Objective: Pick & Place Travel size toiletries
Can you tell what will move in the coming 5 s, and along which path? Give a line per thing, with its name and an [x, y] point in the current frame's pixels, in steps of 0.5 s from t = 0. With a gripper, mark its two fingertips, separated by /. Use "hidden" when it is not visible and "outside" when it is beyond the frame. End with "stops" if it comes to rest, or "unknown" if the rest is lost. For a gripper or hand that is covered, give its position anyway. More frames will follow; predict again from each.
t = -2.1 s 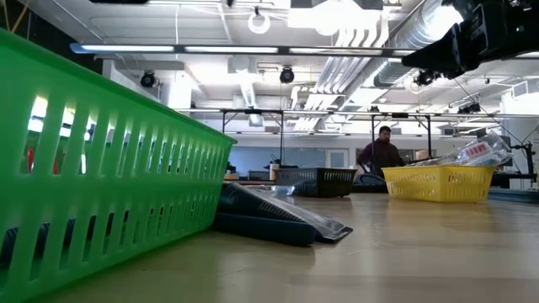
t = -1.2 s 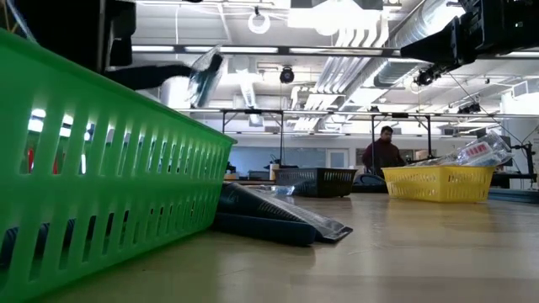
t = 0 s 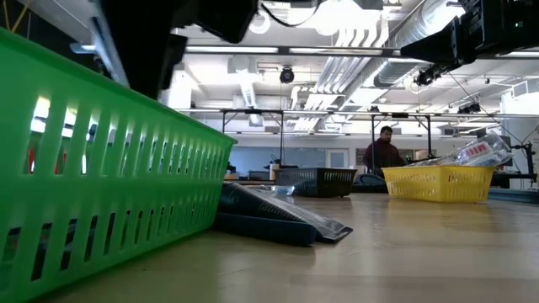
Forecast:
robot's left gripper: [152, 105]/[153, 98] [208, 97]/[208, 96] [194, 65]/[194, 65] [215, 127]/[215, 127] [213, 134]/[213, 134] [223, 120]/[223, 120] [218, 61]/[218, 61] [217, 59]/[217, 59] [217, 59]/[217, 59] [221, 71]/[217, 60] [224, 81]/[218, 58]
robot's right gripper: [400, 53]/[400, 54] [400, 54]/[400, 54] [400, 59]/[400, 59] [400, 61]/[400, 61] [401, 74]/[401, 74] [399, 72]/[399, 72] [382, 54]/[382, 55] [344, 62]/[344, 62] [332, 81]/[332, 81] [332, 86]/[332, 86] [332, 86]/[332, 86]

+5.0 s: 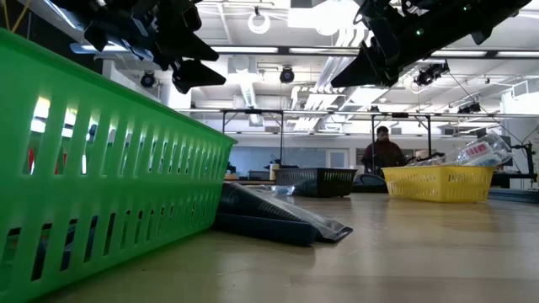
robot's left gripper: [224, 81]/[218, 58] [213, 97]/[219, 65] [205, 110]/[221, 88] [202, 171]/[229, 161] [208, 184]/[237, 179] [192, 199]/[220, 199] [193, 199]/[217, 201] [192, 199]/[210, 201] [193, 199]/[209, 201] [201, 184]/[213, 184] [240, 104]/[250, 96]
robot's right gripper: [332, 86]/[332, 86] [332, 86]/[332, 86] [332, 86]/[332, 86] [332, 86]/[332, 86] [333, 88]/[333, 88] [333, 87]/[333, 87] [333, 88]/[333, 88] [333, 88]/[333, 88] [333, 88]/[333, 88] [334, 84]/[334, 84] [350, 32]/[350, 33]

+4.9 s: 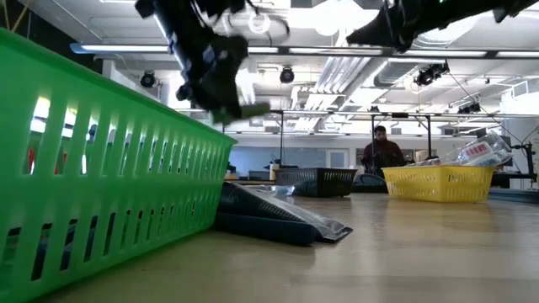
small green bottle: [241, 112] [264, 51] [283, 2] [283, 2] [283, 1] [283, 1] [282, 2] [282, 3] [283, 4] [290, 30] [307, 94]
robot's left gripper: [227, 125]/[237, 119] [280, 26]/[286, 12] [290, 9]/outside [290, 9]/outside [291, 7]/outside [290, 9]/outside [290, 9]/outside [289, 11]/outside [288, 15]/outside [268, 8]/outside [261, 17]/outside
robot's right gripper: [346, 42]/[346, 42] [355, 3]/[355, 3] outside outside outside/[297, 1] outside outside outside outside outside/[284, 7] [296, 94]/[303, 100]

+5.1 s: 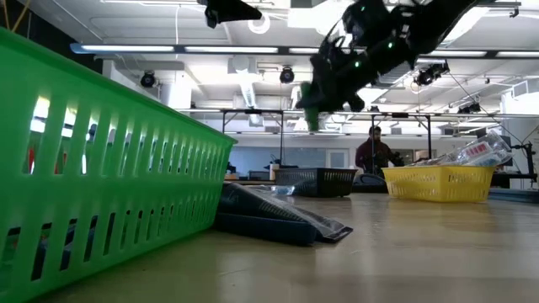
small green bottle: [310, 107] [322, 148] [325, 150] hidden hidden hidden hidden hidden hidden hidden hidden
robot's left gripper: [260, 18]/outside [260, 18]/outside [260, 18]/outside [260, 18]/[265, 0] [259, 20]/[265, 2] [240, 52]/[246, 40] [225, 111]/[237, 109] [219, 153]/[231, 150] [210, 171]/[221, 170] [215, 187]/[227, 190] [215, 196]/[226, 199]
robot's right gripper: [297, 107]/[305, 112] [313, 152]/[323, 152] [314, 153]/[326, 153] [302, 109]/[311, 113] [302, 42]/[301, 48] stops

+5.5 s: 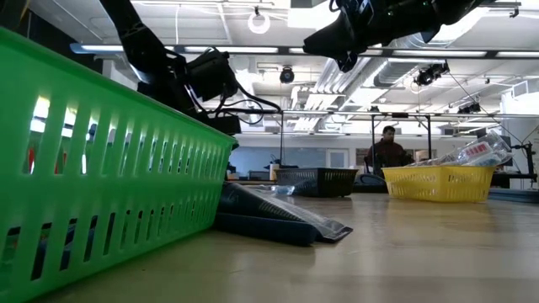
blue toothbrush in clear wrapper: [256, 190] [250, 189] [236, 157] [238, 90] [249, 53] [257, 43] [264, 32] [264, 32] [264, 32] [287, 38] [311, 44]
robot's left gripper: [217, 198]/[222, 199] [216, 200]/[218, 200] [196, 173]/[197, 173] [209, 90]/[210, 90] [248, 61]/[248, 60] [250, 52]/[250, 51] [250, 52]/[250, 51] [249, 55]/[250, 53] [249, 55]/[249, 54] [249, 57]/[250, 53] [245, 51]/[248, 41]
robot's right gripper: [305, 44]/[304, 49] [305, 44]/[304, 49] [308, 39]/[307, 43] [316, 44]/[315, 49] [317, 46]/[316, 51] [296, 26]/[295, 32] [273, 20]/[272, 37] [270, 13]/[268, 26] [269, 18]/[269, 21] [269, 19]/[269, 20] [278, 32]/[278, 32]

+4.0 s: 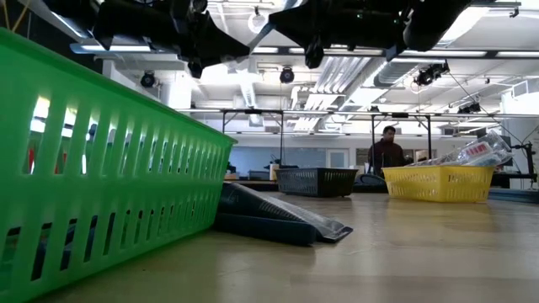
blue toothbrush in clear wrapper: [264, 32] [287, 38] [311, 44] [358, 65] [412, 110] [427, 134] [426, 152] [414, 158] [403, 167] stops
robot's left gripper: [249, 55]/[249, 54] [249, 57]/[250, 53] [245, 51]/[248, 41] [240, 50]/[243, 40] [239, 56]/[242, 46] [238, 57]/[242, 47] [238, 60]/[241, 51] stops
robot's right gripper: [269, 18]/[269, 21] [269, 19]/[269, 20] [278, 32]/[278, 32] [356, 62]/[357, 62] [413, 109]/[413, 109] [426, 140]/[427, 140] [423, 153]/[426, 153] [414, 148]/[424, 147] [388, 111]/[392, 113] [365, 69]/[364, 72] [365, 63]/[363, 66]

